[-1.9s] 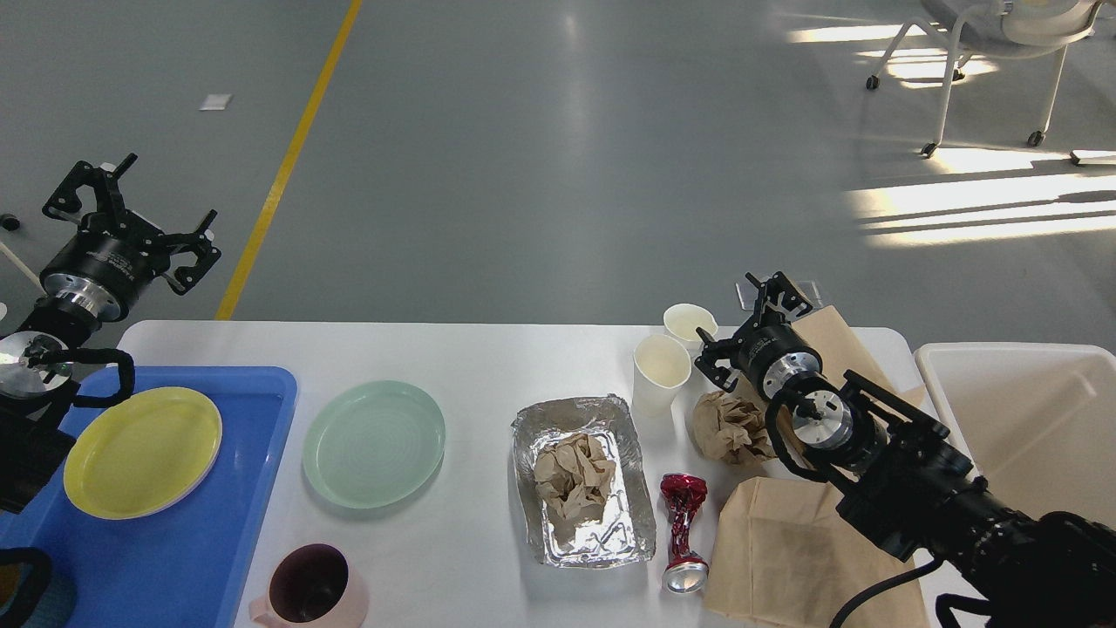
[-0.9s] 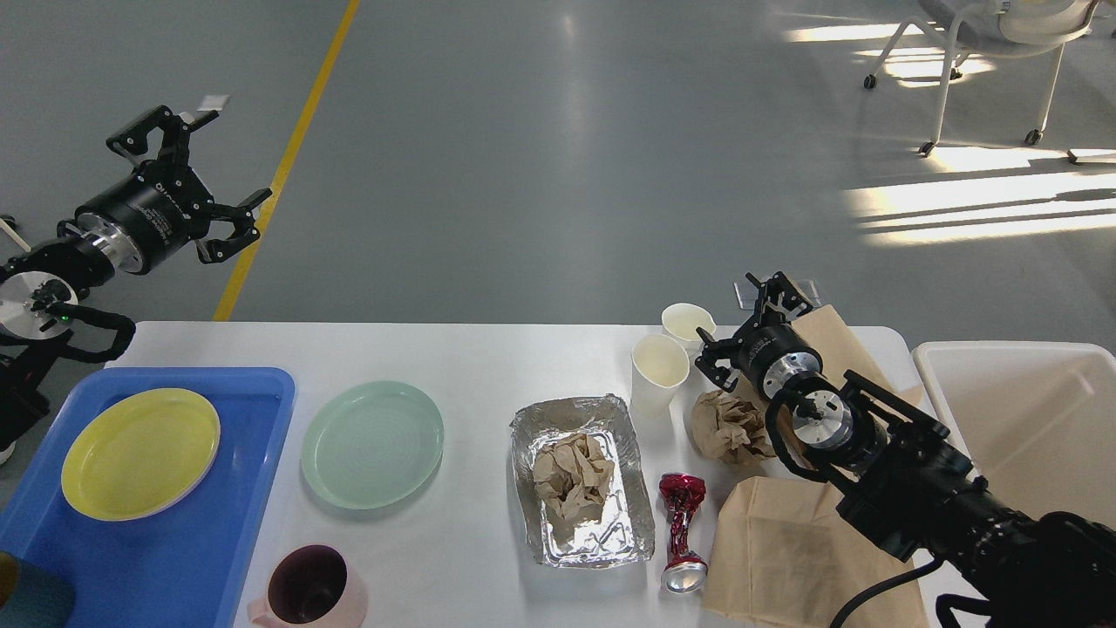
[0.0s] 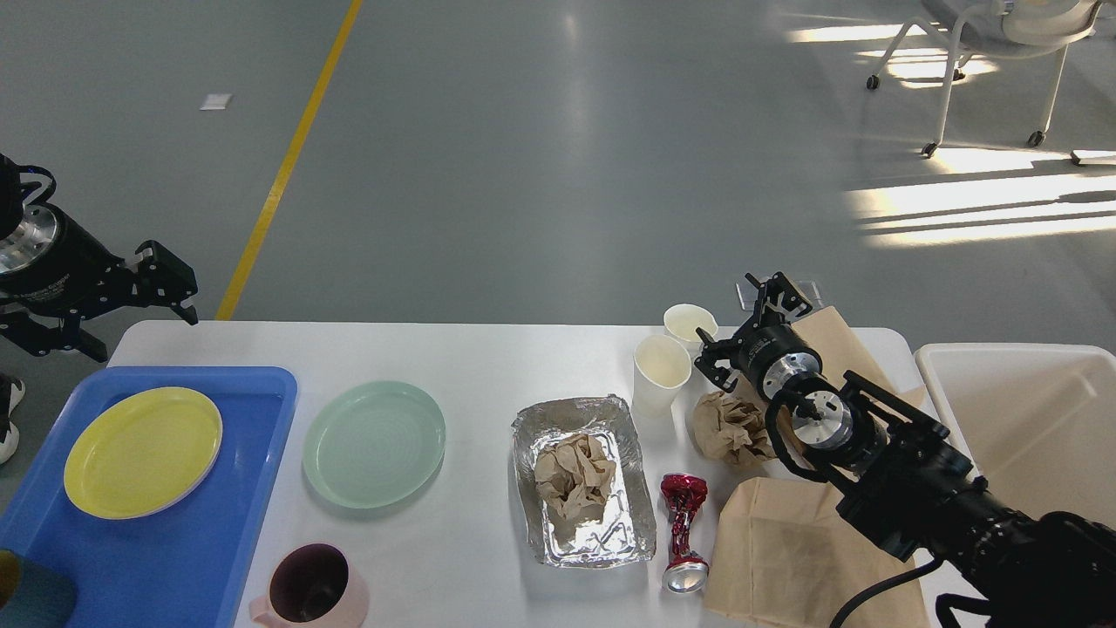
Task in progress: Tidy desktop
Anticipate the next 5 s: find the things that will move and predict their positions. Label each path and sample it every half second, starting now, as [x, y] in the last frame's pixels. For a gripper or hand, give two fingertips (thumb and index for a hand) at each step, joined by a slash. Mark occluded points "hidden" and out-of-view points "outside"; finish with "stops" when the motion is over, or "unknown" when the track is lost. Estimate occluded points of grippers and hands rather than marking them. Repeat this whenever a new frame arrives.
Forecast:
pink mug: [310, 591] [310, 591] [310, 591] [310, 591] [310, 591] [310, 591] [310, 591] [310, 591] [314, 586] [333, 562] [336, 526]
robot's left gripper: [187, 312]/[104, 345] [264, 415]/[174, 418] [302, 486]/[215, 476] [294, 551]/[209, 544] [327, 548]/[248, 542] [329, 541]/[250, 535] [329, 545]/[249, 538] [311, 574]/[230, 564] [311, 558]/[260, 553] [301, 562]/[301, 562] [297, 516]/[297, 516]

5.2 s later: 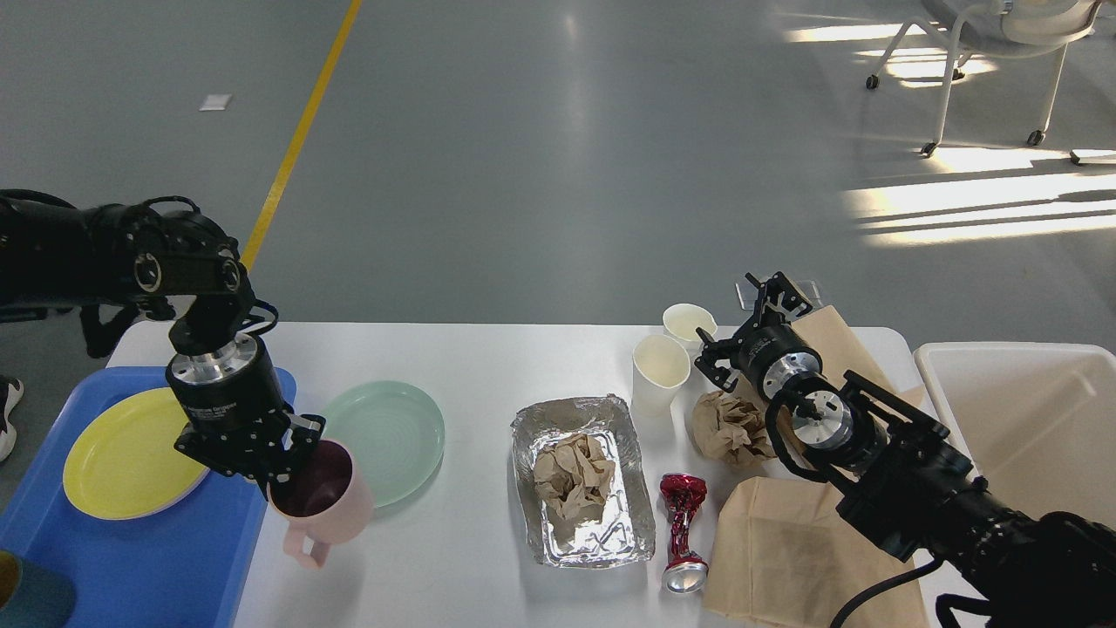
pink mug: [321, 501] [145, 513] [117, 568] [136, 573] [134, 579] stops
robot's left gripper: [273, 490]/[273, 490] [72, 525]/[72, 525] [57, 580]/[57, 580] [87, 584]/[83, 586] [101, 581]/[61, 592] [103, 565]/[2, 590] [149, 443]/[52, 454] [284, 392]/[201, 391] [341, 453]/[270, 463] [357, 464]/[290, 478] [345, 482]/[279, 500]

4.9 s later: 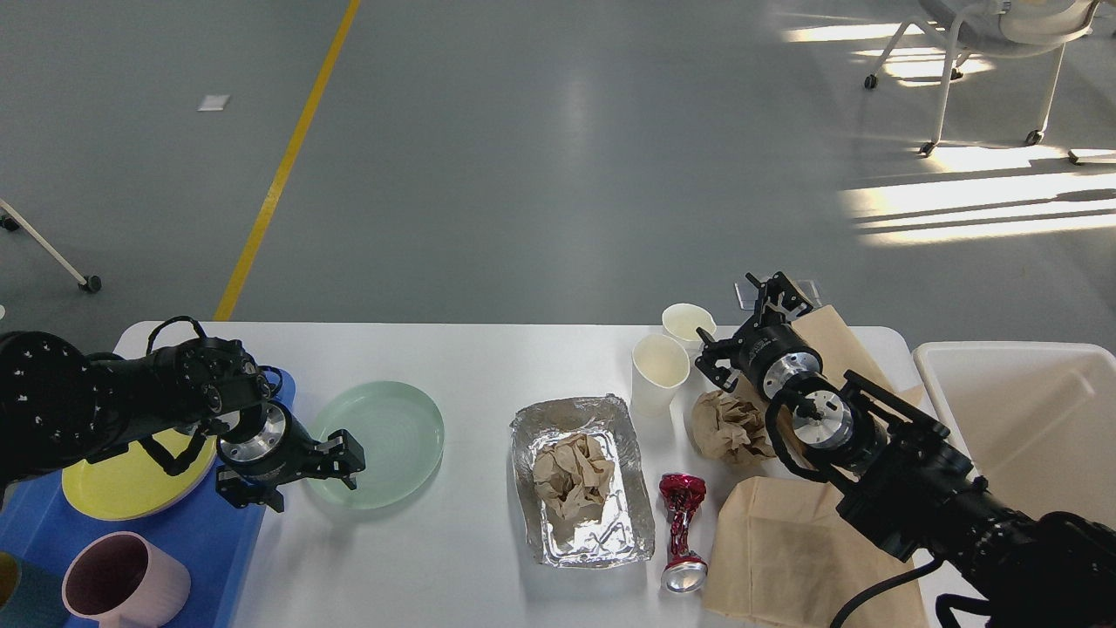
pale green plate: [373, 445] [373, 445] [373, 445] [376, 457] [387, 504] [349, 462] [319, 336] [205, 332] [137, 387] [105, 416] [127, 436]
robot's left gripper: [347, 481]/[280, 498] [344, 486]/[294, 503] [339, 493]/[296, 509] [328, 503]/[311, 509] [312, 528]/[312, 528] [273, 490]/[273, 490] [233, 347]/[233, 347] [116, 373]/[116, 373] [54, 432]/[54, 432] [30, 472]/[28, 474] [52, 485]/[49, 489]

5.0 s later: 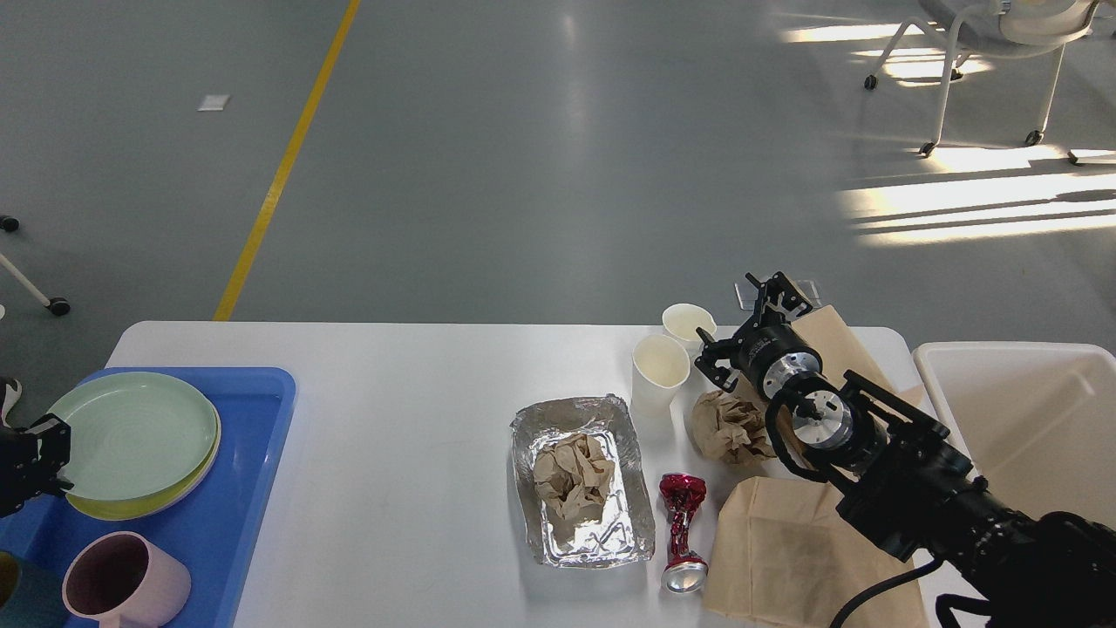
robot's left gripper: [52, 485]/[49, 489] [64, 462]/[24, 500] [35, 414]/outside [13, 342]/outside [59, 223]/[105, 287] [139, 170]/[214, 206] [176, 134]/[250, 173] [254, 135]/[317, 182] [279, 198]/[337, 242] [307, 245]/[363, 289] [265, 243]/[331, 276]

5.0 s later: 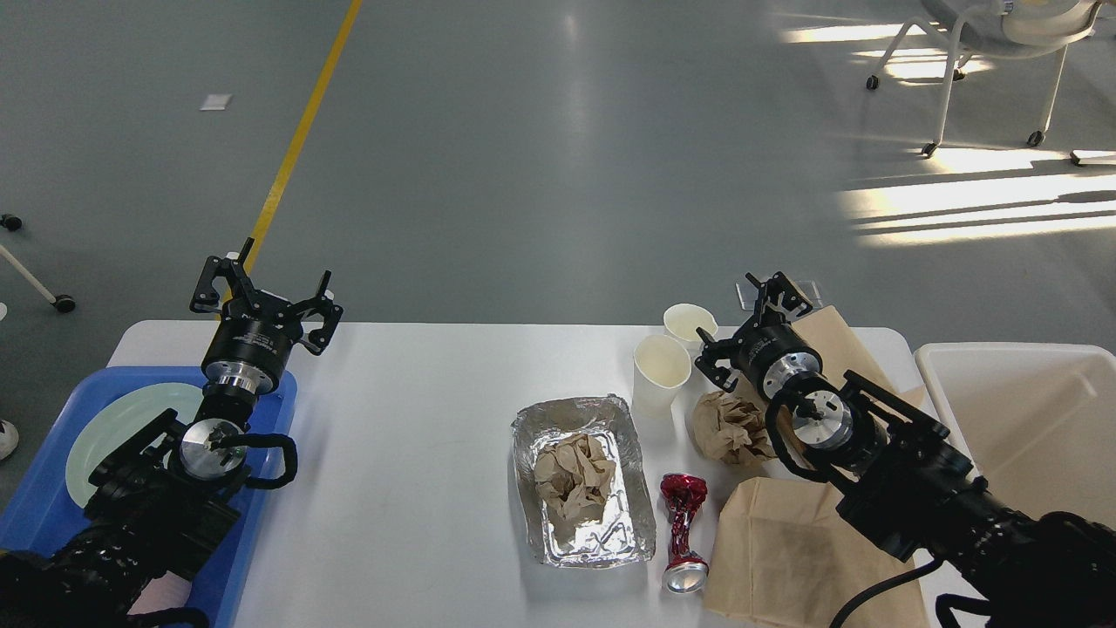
robot's right gripper: [744, 271]/[700, 321] [744, 272]/[700, 321] [744, 271]/[700, 321] [744, 271]/[700, 321] [746, 271]/[701, 320] [785, 222]/[731, 267] [796, 219]/[740, 263] [868, 203]/[808, 248] [846, 184]/[812, 247] [756, 237]/[790, 292] [757, 297]/[828, 318]

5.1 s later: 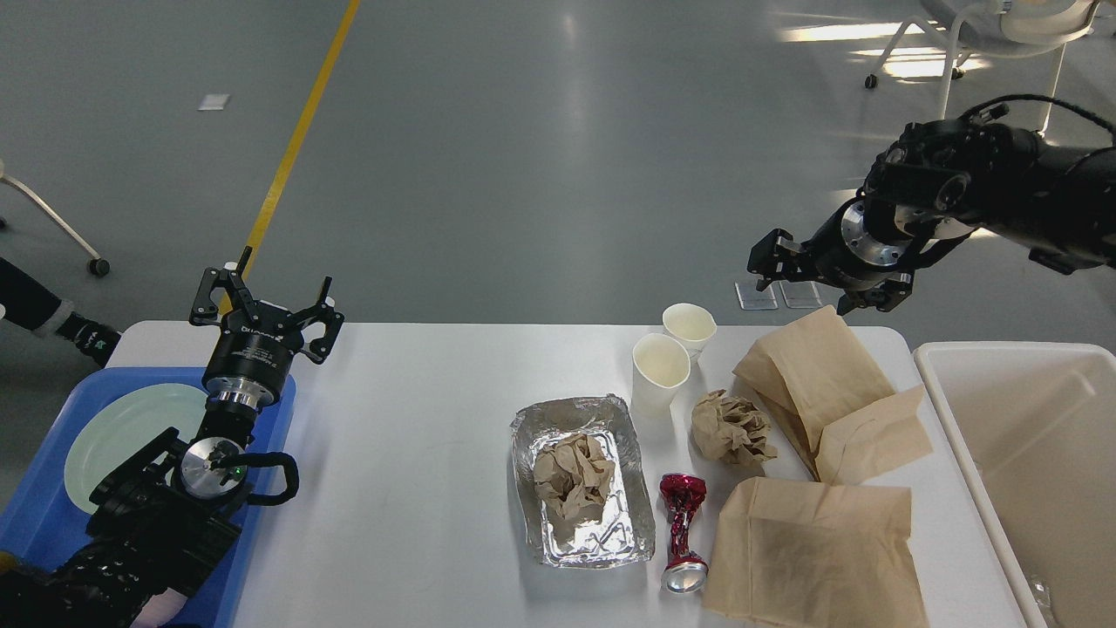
tall white paper cup: [659, 375] [659, 375] [659, 375] [659, 375] [659, 372] [665, 349] [703, 237] [847, 180] [1022, 337] [1031, 503] [1006, 520]
human hand: outside outside outside [2, 179]/[37, 167] [12, 194]/[59, 173] [18, 196]/[65, 175] [0, 185]/[47, 167] [0, 169]/[30, 156] [0, 170]/[13, 161] [0, 185]/[18, 175] [0, 208]/[26, 199]
robot's right gripper: [759, 289]/[832, 310] [730, 255]/[813, 275] [682, 346]/[749, 370] [661, 364]/[710, 388] [688, 378]/[688, 378] [682, 362]/[682, 362] [725, 268]/[725, 268] [868, 180]/[868, 180] [1087, 352]/[1087, 352] [1114, 406]/outside [1097, 409]/outside

